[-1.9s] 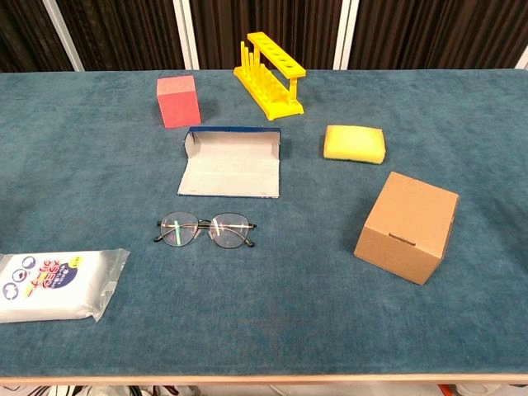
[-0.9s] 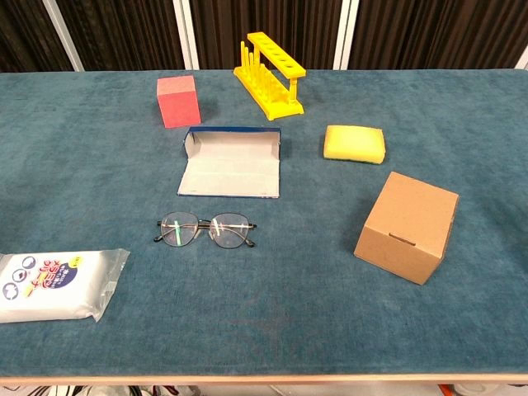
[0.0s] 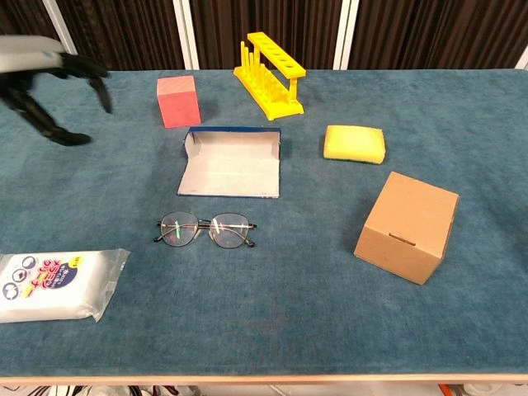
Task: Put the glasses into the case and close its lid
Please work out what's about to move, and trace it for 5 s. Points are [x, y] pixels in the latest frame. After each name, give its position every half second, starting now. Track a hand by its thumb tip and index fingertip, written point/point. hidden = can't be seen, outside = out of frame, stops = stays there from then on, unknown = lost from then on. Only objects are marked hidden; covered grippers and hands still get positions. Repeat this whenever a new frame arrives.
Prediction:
thin-framed glasses: [205, 230] [205, 230] [205, 230] [205, 230] [205, 230] [205, 230] [204, 230] [198, 226] [204, 196] [214, 164] [221, 158]
left robot hand: [89, 139]/[110, 111] [182, 179]/[189, 158] [201, 206]/[208, 186] [204, 222]/[209, 205] [203, 225]/[206, 215] [205, 227]/[207, 220] [205, 226]/[206, 220] [198, 223]/[199, 218] [202, 193]/[205, 187] [211, 164]/[215, 157] [219, 158]/[222, 150]

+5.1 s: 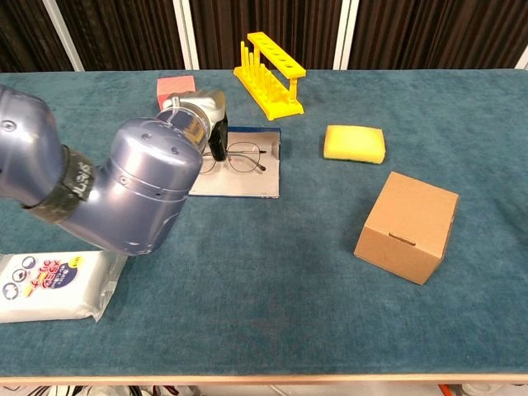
thin-framed glasses: [222, 158] [230, 154] stops
left robot hand: [220, 158]/[224, 150] [229, 155]/[231, 147] [231, 154]/[233, 147] [232, 154]/[233, 146] [232, 153]/[234, 140] [236, 134]/[240, 108] [232, 164]/[244, 124] [218, 189]/[233, 146] [225, 188]/[237, 147] [225, 188]/[234, 150] [224, 188]/[232, 150]

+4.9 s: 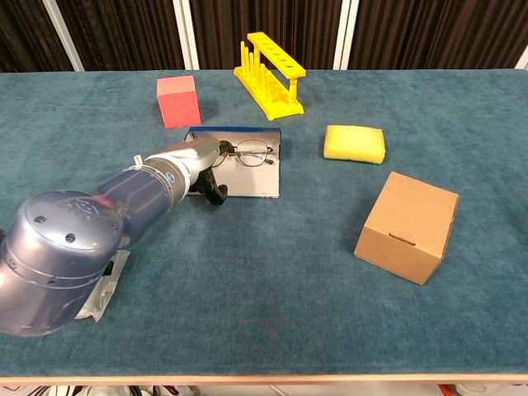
thin-framed glasses: [233, 153] [230, 148] [228, 144] stops
left robot hand: [224, 190]/[233, 152] [220, 181]/[228, 144] [218, 174]/[225, 141] [224, 168]/[231, 136] [220, 171]/[230, 136] [206, 190]/[226, 137] [204, 203]/[227, 145] [211, 204]/[231, 153] [217, 200]/[233, 160] [221, 197]/[235, 165] [224, 196]/[235, 166]

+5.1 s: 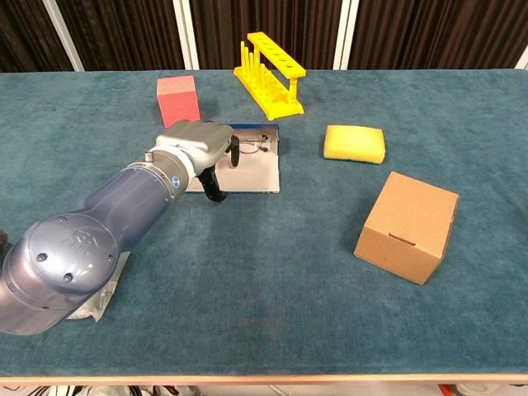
thin-framed glasses: [229, 141] [230, 137] [231, 134] [231, 134] [231, 134] [231, 134] [231, 135] [227, 142] [220, 155] [219, 160] [224, 160]
blue glasses case: [230, 158] [231, 149] [233, 140] [233, 140] [233, 140] [232, 140] [231, 140] [225, 145] [216, 155] [217, 157] [222, 155]
left robot hand: [224, 196]/[235, 166] [222, 183]/[233, 163] [227, 160]/[236, 141] [226, 159]/[233, 145] [223, 161]/[228, 149] [222, 157]/[226, 148] [218, 154]/[222, 144] [207, 152]/[212, 140] [195, 154]/[200, 142] [200, 147]/[205, 135] [210, 142]/[216, 129]

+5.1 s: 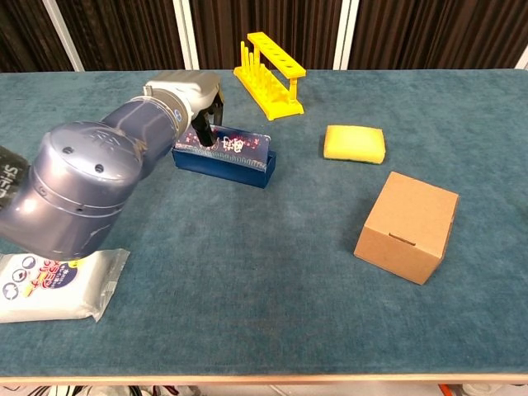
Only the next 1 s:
left robot hand: [212, 141]/[218, 128] [211, 139]/[220, 84] [204, 123]/[218, 60]

